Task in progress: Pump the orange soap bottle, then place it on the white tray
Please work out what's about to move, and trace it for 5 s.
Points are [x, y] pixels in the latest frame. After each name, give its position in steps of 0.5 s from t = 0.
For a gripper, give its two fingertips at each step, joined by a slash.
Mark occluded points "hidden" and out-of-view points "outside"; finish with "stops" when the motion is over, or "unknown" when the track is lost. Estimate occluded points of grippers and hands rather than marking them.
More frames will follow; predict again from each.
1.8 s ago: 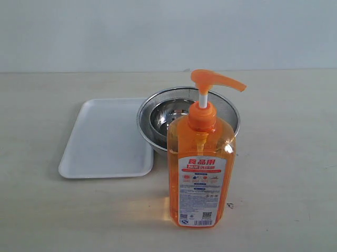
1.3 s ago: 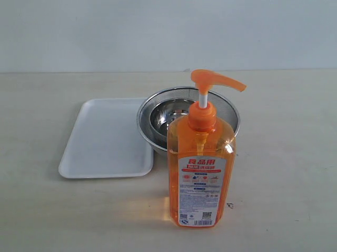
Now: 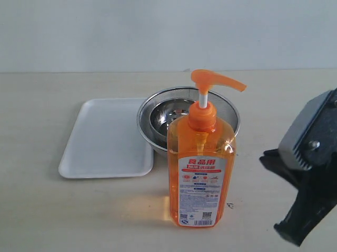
orange pump soap bottle: [202, 160] [202, 160] [202, 160] [202, 160] [202, 160] [202, 160] [202, 160] [201, 159] [194, 161] [177, 170] [170, 174]
robot's right gripper: [263, 158]/[263, 158] [235, 163]/[236, 163] [300, 128]/[300, 128] [255, 146]/[255, 146] [265, 136]/[269, 132] [238, 155]/[293, 116] [230, 176]/[277, 120] [192, 181]/[230, 124] [181, 174]/[216, 118] [163, 193]/[197, 129] [157, 189]/[192, 126]

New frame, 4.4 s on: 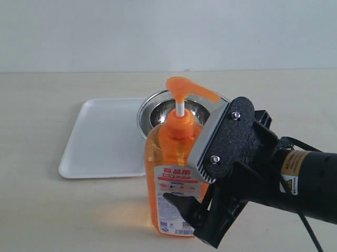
orange pump soap bottle: [179, 169] [170, 174] [170, 174] [170, 174] [170, 174] [170, 174] [170, 174] [171, 173] [167, 170] [168, 170] [171, 170]
robot's right gripper: [167, 195]/[200, 132] [160, 186]/[195, 123] [146, 189]/[187, 131] [144, 186]/[188, 133] [144, 185]/[189, 134] [145, 186]/[188, 132] [145, 180]/[188, 126] [150, 181]/[195, 132] [158, 172]/[190, 138] [158, 173]/[190, 139] [166, 178]/[197, 144]

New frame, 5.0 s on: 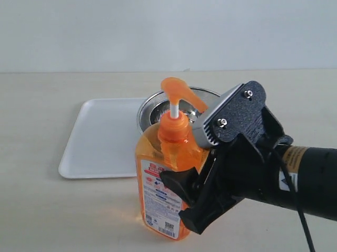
orange pump soap bottle: [171, 170] [194, 169] [217, 167] [259, 140] [305, 107] [304, 108] [305, 91] [288, 90] [272, 89] stops
robot's right gripper: [166, 178]/[197, 144] [200, 174]/[231, 145] [212, 169]/[244, 141] [277, 136]/[321, 114] [288, 89]/outside [283, 92]/[331, 77] [285, 70]/[331, 59] [262, 59]/[301, 48] [248, 75]/[284, 64] [253, 85]/[289, 74] [252, 84]/[288, 73]

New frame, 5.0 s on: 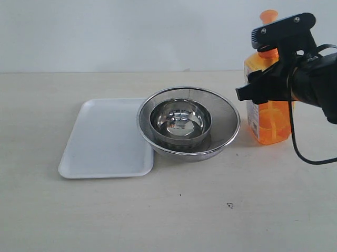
orange pump soap bottle: [269, 89] [269, 89] [261, 89] stops
robot's left gripper: outside outside outside outside [1, 7]/[4, 7] outside outside outside outside outside outside
robot's right gripper: [252, 84]/[288, 73] [251, 85]/[287, 74] [245, 87]/[280, 75] stops

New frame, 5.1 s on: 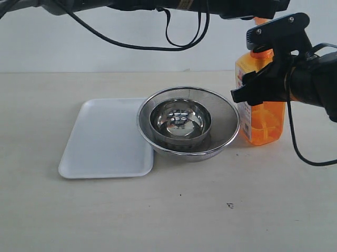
robot's left gripper: outside outside [290, 10]/[292, 10] [271, 28]/[273, 28] [277, 18]/[278, 18] [267, 22]/[269, 22] outside [178, 46]/[180, 47] [173, 89]/[175, 90] [201, 102]/[203, 103] [205, 118]/[206, 119]

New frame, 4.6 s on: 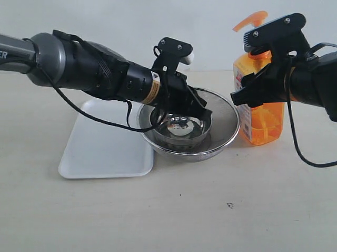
small steel bowl: [181, 122] [181, 122] [181, 122] [182, 122] [187, 122] [193, 122] [196, 122] stops
robot's left gripper: [204, 106]/[205, 107] [207, 118]/[208, 119] [208, 114]/[210, 115] [209, 117]/[210, 118] [215, 119]/[216, 120] [224, 117]/[226, 118] [202, 53]/[204, 54] [212, 3]/[214, 4] [245, 2]/[247, 3] [244, 9]/[246, 10] [244, 18]/[246, 19]
robot's right gripper: [244, 89]/[277, 75] [244, 89]/[277, 75] [244, 89]/[278, 75] [244, 89]/[278, 75] [244, 89]/[278, 75] [244, 89]/[278, 75] [245, 88]/[279, 75] [241, 94]/[272, 76] stops

